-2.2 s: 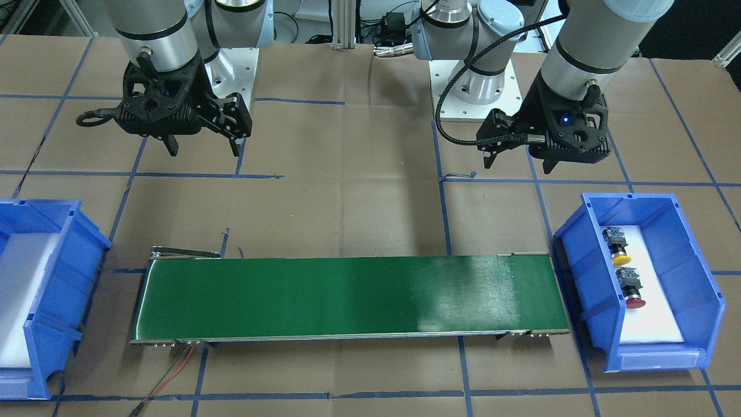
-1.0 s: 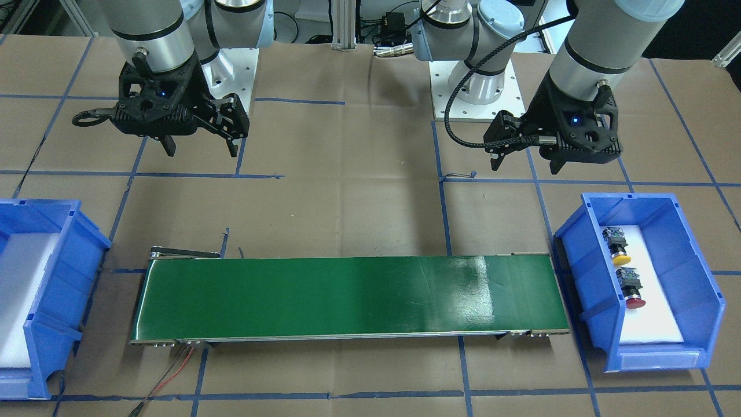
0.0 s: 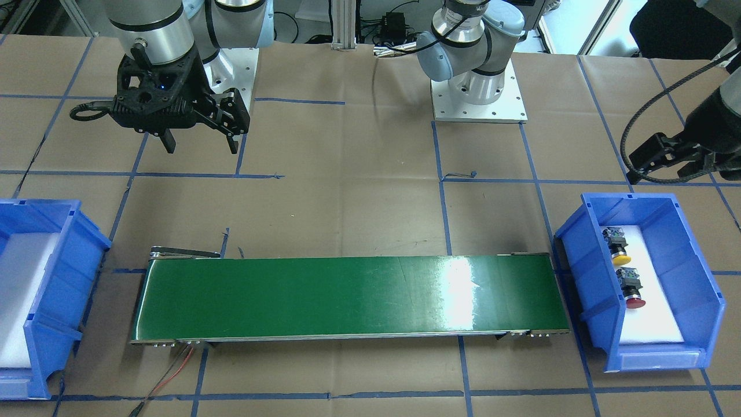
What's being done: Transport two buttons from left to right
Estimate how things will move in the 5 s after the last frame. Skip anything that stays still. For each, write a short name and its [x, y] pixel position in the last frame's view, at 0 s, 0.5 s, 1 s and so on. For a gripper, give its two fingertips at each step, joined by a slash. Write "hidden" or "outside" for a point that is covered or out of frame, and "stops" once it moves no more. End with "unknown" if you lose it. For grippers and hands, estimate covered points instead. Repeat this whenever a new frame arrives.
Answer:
yellow push button: [617, 244] [617, 244] [617, 244] [617, 244] [617, 244] [618, 244] [624, 244] [635, 241] [639, 237] [635, 235] [552, 252]
robot's left gripper: [676, 179]/[629, 181] [696, 200]/[652, 202] [671, 225]/[630, 226] [646, 241]/[607, 241] [628, 245]/[591, 245] [625, 247]/[593, 247] [622, 249]/[606, 250] [647, 242]/[630, 243] [681, 220]/[663, 220] [638, 236]/[620, 238] [543, 257]/[525, 260]

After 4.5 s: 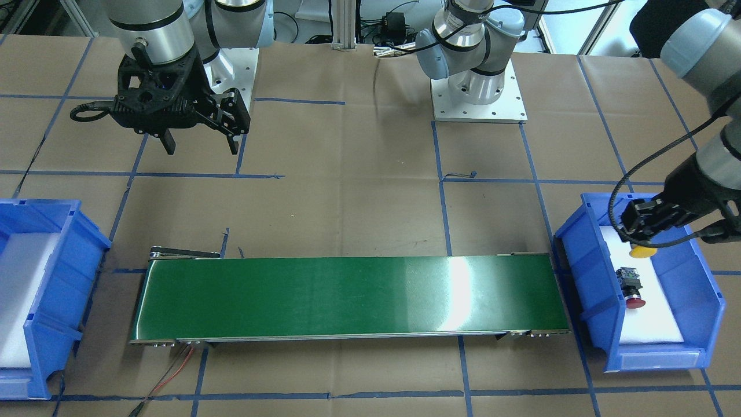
yellow push button: [638, 234] [554, 252] [524, 265] [500, 279] [477, 291] [467, 290] [456, 290] [445, 290] [433, 291] [419, 291] [405, 292]
robot's left gripper: [641, 236]/[623, 237] [546, 255]/[527, 259] [500, 286]/[482, 290] [493, 288]/[476, 292] [517, 284]/[477, 293] [542, 245]/[496, 255] [580, 230]/[531, 238] [670, 232]/[622, 235] [701, 235]/[658, 235] [679, 269]/[637, 270] [670, 285]/[629, 286]

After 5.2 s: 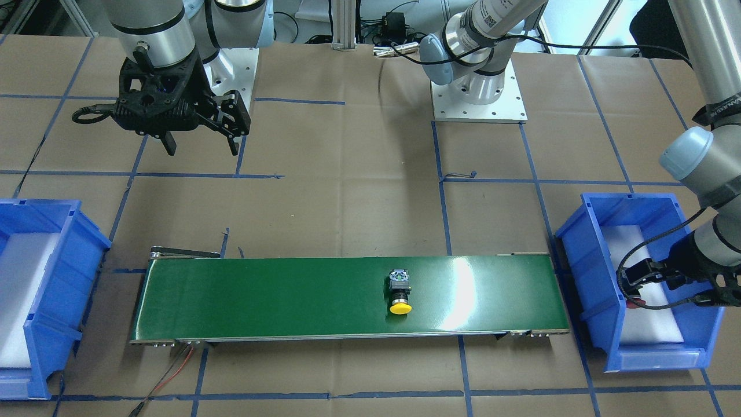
yellow push button: [399, 292] [389, 292] [378, 292] [368, 292] [357, 293] [340, 293] [327, 293] [315, 294] [303, 294] [290, 294] [278, 294]
red push button: [631, 287] [634, 287] [637, 287] [641, 287] [653, 271] [674, 232] [627, 249] [577, 268] [527, 287] [513, 290] [503, 291]
robot's left gripper: [667, 286]/[627, 287] [649, 289]/[613, 290] [643, 291]/[621, 292] [649, 290]/[632, 291] [672, 264]/[654, 264] [681, 235]/[661, 235] [613, 249]/[593, 250] [548, 262]/[529, 265] [531, 287]/[512, 289] [526, 291]/[507, 293] [557, 290]/[512, 295]
robot's right gripper: [234, 151]/[176, 151] [234, 152]/[177, 151] [234, 153]/[177, 152] [234, 153]/[177, 152] [233, 152]/[176, 152] [234, 154]/[177, 154] [231, 190]/[173, 189] [237, 225]/[180, 225] [241, 248]/[186, 247] [243, 264]/[189, 261] [248, 283]/[199, 275]

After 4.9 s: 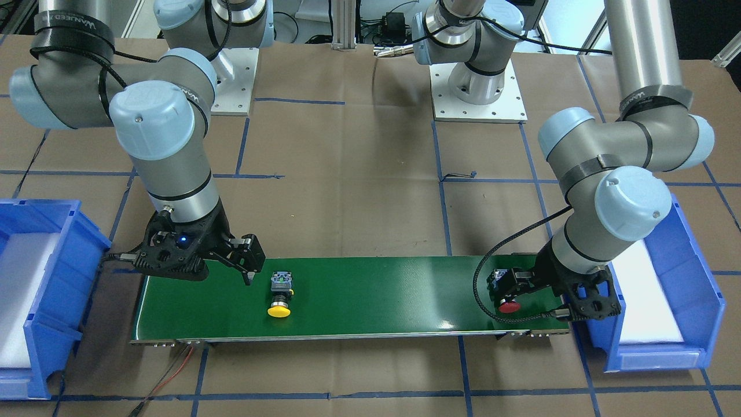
yellow push button: [280, 294] [267, 295] [254, 295] [243, 295] [229, 294] [182, 282] [144, 272] [82, 266] [13, 259] [14, 259] [25, 261]
red push button: [505, 291] [493, 291] [482, 291] [471, 291] [461, 291] [450, 291] [443, 292] [431, 292] [417, 292] [407, 292] [397, 293]
robot's left gripper: [551, 292]/[508, 296] [564, 253]/[515, 258] [560, 187]/[508, 190] [555, 178]/[503, 181] [552, 175]/[501, 178] [541, 179]/[489, 182] stops
robot's right gripper: [247, 279]/[196, 273] [261, 293]/[214, 283] [272, 293]/[228, 284] [272, 289]/[230, 280] [253, 292]/[219, 287] [229, 289]/[207, 286] [111, 256]/[85, 253] outside [14, 254]/outside [40, 255]/[18, 256] [49, 256]/[28, 257]

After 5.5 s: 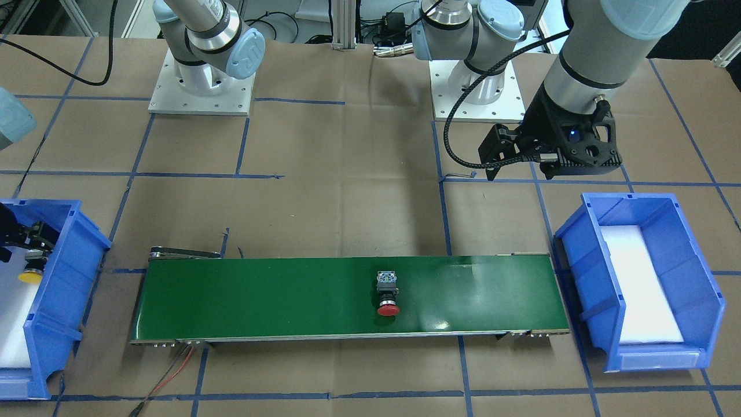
red push button: [388, 293] [377, 293] [367, 293] [357, 294] [349, 294] [339, 294] [329, 294] [319, 295] [310, 295] [298, 295] [284, 295]
robot's right gripper: [54, 254]/[8, 256] [14, 241]/outside [17, 220]/outside [92, 199]/[27, 200] [159, 221]/[94, 219] [179, 237]/[118, 235] [200, 252]/[144, 253] [217, 271]/[164, 269] [235, 293]/[183, 290] stops

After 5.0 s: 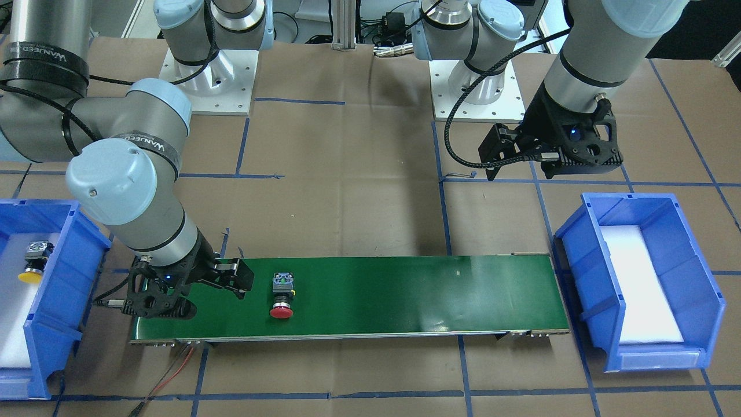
red push button: [282, 295] [271, 296] [259, 296] [252, 297] hidden hidden hidden hidden hidden hidden [15, 315]
robot's right gripper: [240, 291]/[190, 288] [255, 290]/[206, 288] [275, 288]/[228, 288] [273, 289]/[231, 289] [237, 293]/[215, 292] [135, 269]/[109, 268] outside outside [15, 304]/outside [27, 306]/[4, 309] [37, 308]/outside

